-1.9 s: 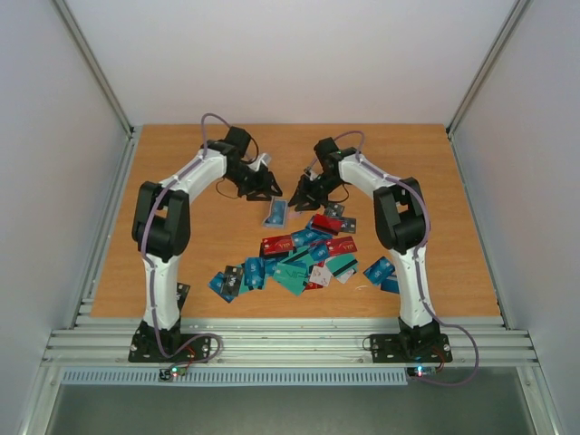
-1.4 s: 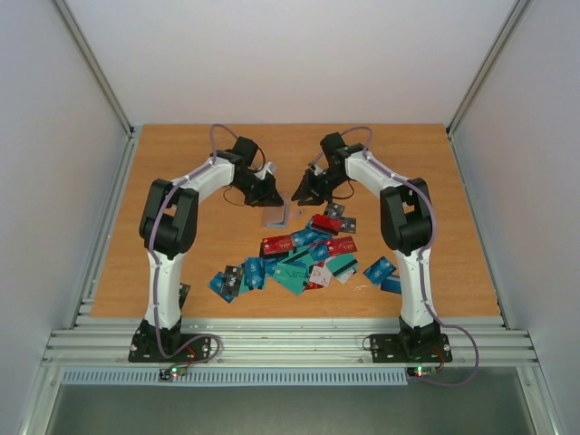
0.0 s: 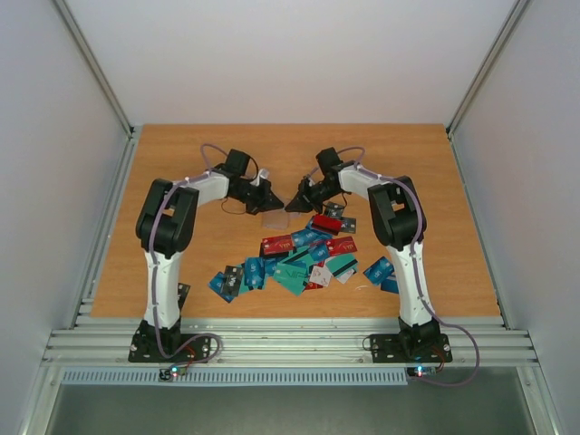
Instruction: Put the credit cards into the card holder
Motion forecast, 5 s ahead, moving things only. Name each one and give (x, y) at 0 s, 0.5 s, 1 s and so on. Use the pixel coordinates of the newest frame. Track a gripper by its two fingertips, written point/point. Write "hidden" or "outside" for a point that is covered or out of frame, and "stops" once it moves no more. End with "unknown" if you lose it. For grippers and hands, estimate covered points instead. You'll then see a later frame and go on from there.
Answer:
robot's left gripper: (284, 205)/(284, 205) (268, 195)/(274, 191) (263, 215)/(274, 213) (265, 219)/(274, 218) stops
robot's right gripper: (285, 210)/(286, 210) (285, 210)/(286, 210) (286, 211)/(286, 211) (285, 208)/(286, 208) (299, 196)/(303, 197) (307, 217)/(310, 217) (298, 215)/(300, 216) (289, 215)/(291, 216) (287, 215)/(289, 216) (285, 217)/(289, 218) (285, 222)/(289, 223)

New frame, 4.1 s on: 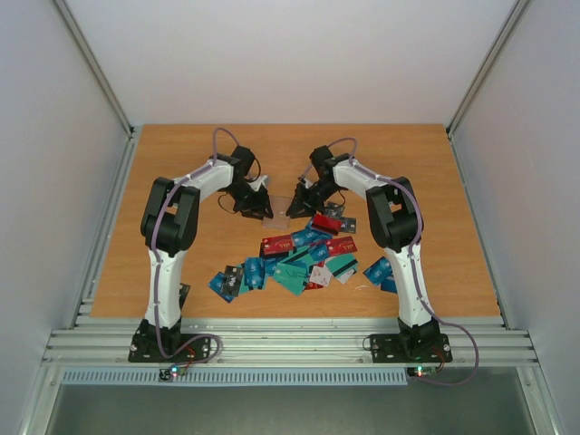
robot's right gripper: (286, 216)/(289, 216) (285, 218)/(289, 218) (285, 221)/(289, 221) (283, 225)/(288, 224) (281, 219)/(284, 218) (281, 217)/(283, 217) (292, 219)/(294, 219) (304, 220)/(305, 221) (293, 213)/(295, 214) (292, 220)/(295, 221) (291, 218)/(293, 219)

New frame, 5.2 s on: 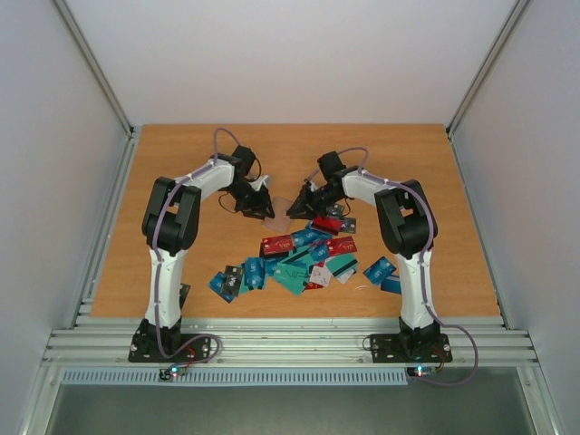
robot's left gripper: (267, 218)/(275, 217) (268, 218)/(275, 217) (268, 218)/(275, 217) (268, 218)/(276, 217) (268, 218)/(276, 217) (268, 218)/(275, 217) (268, 218)/(275, 217) (268, 218)/(275, 216) (265, 210)/(274, 208) (256, 192)/(268, 190) (263, 204)/(274, 203)
robot's right gripper: (287, 215)/(289, 216) (283, 216)/(285, 217) (283, 213)/(285, 214) (281, 213)/(282, 214) (279, 218)/(281, 218) (273, 209)/(274, 209) (272, 208)/(272, 208) (272, 209)/(272, 209) (271, 209)/(272, 209) (267, 191)/(269, 192) (296, 197)/(301, 196)

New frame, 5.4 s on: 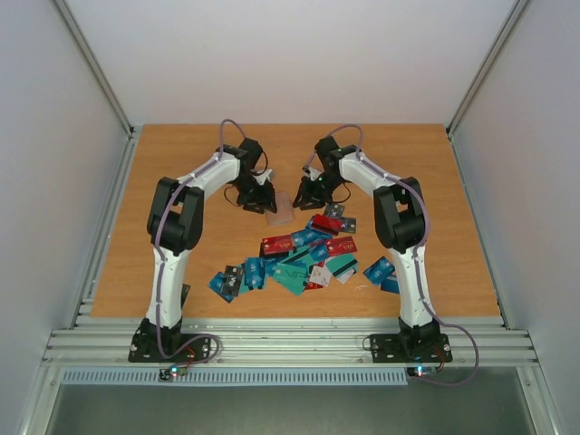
robot's right gripper: (294, 208)/(299, 207) (290, 205)/(294, 204) (287, 206)/(291, 205) (285, 206)/(289, 206) stops

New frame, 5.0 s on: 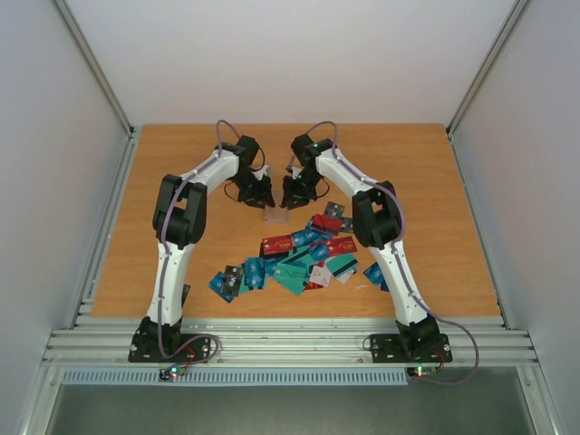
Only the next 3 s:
robot's left gripper: (270, 208)/(276, 207) (270, 208)/(277, 206) (270, 208)/(278, 206) (272, 208)/(277, 206) (271, 208)/(278, 206) (265, 207)/(275, 205) (252, 199)/(263, 197)
robot's right gripper: (282, 208)/(286, 208) (281, 208)/(286, 208) (281, 209)/(286, 209) (279, 210)/(285, 209) (281, 211)/(287, 210) (273, 205)/(280, 202) (270, 195)/(289, 187)

